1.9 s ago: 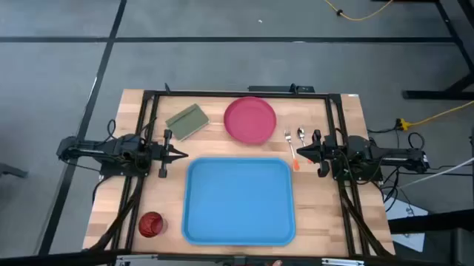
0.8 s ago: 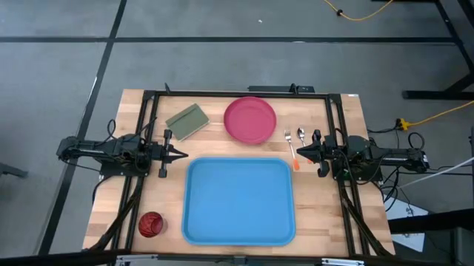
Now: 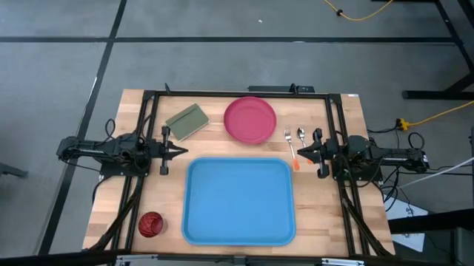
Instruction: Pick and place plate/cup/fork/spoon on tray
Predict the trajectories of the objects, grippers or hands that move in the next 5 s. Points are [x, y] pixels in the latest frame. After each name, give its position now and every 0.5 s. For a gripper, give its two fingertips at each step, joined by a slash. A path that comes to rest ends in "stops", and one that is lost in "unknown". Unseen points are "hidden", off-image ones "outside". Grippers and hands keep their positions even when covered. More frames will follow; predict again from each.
robot's left gripper: [188, 151]/[188, 151] [181, 149]/[181, 149] [182, 149]/[182, 149] [182, 149]/[182, 149] [182, 149]/[182, 149] [182, 149]/[182, 149] [183, 150]/[183, 150] [182, 148]/[182, 148] [178, 145]/[178, 145] [176, 141]/[176, 141] [176, 141]/[176, 141]
robot's right gripper: [297, 153]/[297, 151] [313, 142]/[312, 140] [314, 130]/[314, 128] [298, 115]/[299, 113] [315, 112]/[317, 111] [311, 132]/[312, 131] [306, 137]/[307, 137] [302, 132]/[303, 132] [302, 133]/[303, 132] [303, 130]/[305, 129] [300, 142]/[302, 141]

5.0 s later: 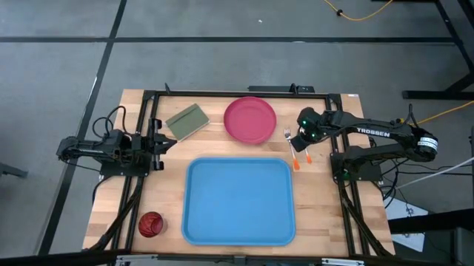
spoon with orange handle: [304, 146] [304, 146] [304, 146] [304, 146] [301, 142] [286, 148] [278, 179] [276, 194] stops
robot's right gripper: [300, 142]/[302, 141] [301, 144]/[307, 142] [301, 145]/[306, 143] [302, 145]/[306, 144] [304, 143]/[304, 143] [284, 143]/[284, 143] [277, 177]/[277, 177] [274, 193]/[274, 193] stops

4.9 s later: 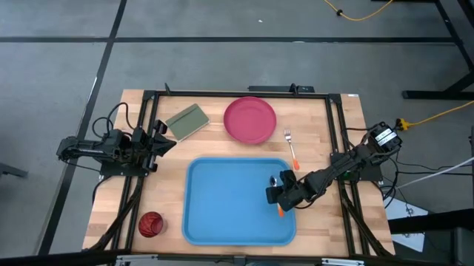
robot's right gripper: [275, 195]/[276, 195] [275, 193]/[279, 193] [276, 199]/[280, 199] [283, 214]/[287, 213] [283, 216]/[287, 215] [279, 215]/[283, 215] stops

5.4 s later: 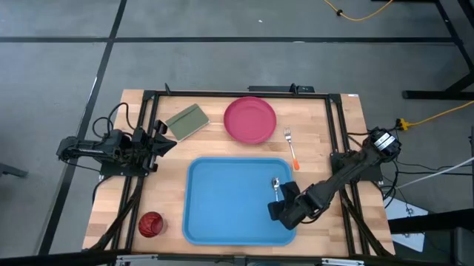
fork with orange handle: [292, 150] [292, 150] [292, 150] [292, 150] [291, 150] [291, 150] [291, 149] [287, 147] [280, 142] [270, 158] [258, 196]
robot's left gripper: [176, 143]/[176, 143] [176, 143]/[176, 143] [176, 143]/[176, 143] [176, 143]/[176, 143] [176, 143]/[176, 143] [176, 143]/[176, 143] [176, 142]/[176, 142] [176, 143]/[176, 143] [175, 142]/[175, 142] [175, 143]/[175, 143] [171, 157]/[171, 157]
robot's right gripper: [281, 209]/[285, 208] [297, 156]/[301, 155] [306, 134]/[310, 133] [291, 142]/[294, 141] [289, 148]/[293, 147] [289, 148]/[293, 146] [288, 149]/[292, 148] [289, 147]/[290, 147] [290, 136]/[290, 136] [267, 152]/[267, 152] [256, 196]/[256, 196]

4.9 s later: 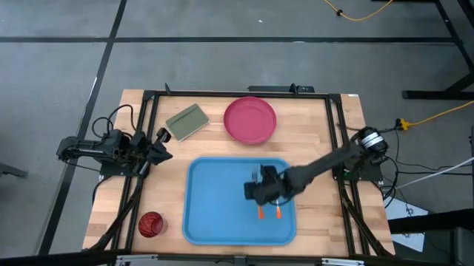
fork with orange handle: [257, 194] [260, 204] [264, 202] stops
robot's right gripper: [257, 191]/[257, 191] [261, 201]/[261, 201] [265, 199]/[266, 199] [267, 200]/[269, 200] [260, 178]/[263, 178] [249, 137]/[251, 136] [252, 133]/[253, 131] [246, 144]/[247, 141] [246, 146]/[247, 143] [254, 145]/[255, 141] [255, 145]/[256, 143]

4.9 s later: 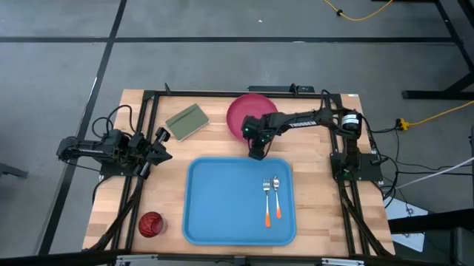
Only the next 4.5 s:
pink plate: [253, 117] [253, 122] [232, 157] [227, 195] [221, 203] [220, 208] stops
robot's right gripper: [255, 147]/[256, 143] [245, 140]/[245, 140] [230, 185]/[230, 185] [226, 223]/[226, 222] [217, 231]/[218, 227] [214, 222]/[215, 219] [218, 214]/[219, 212] [217, 247]/[218, 244] [222, 254]/[222, 254] [229, 247]/[229, 247]

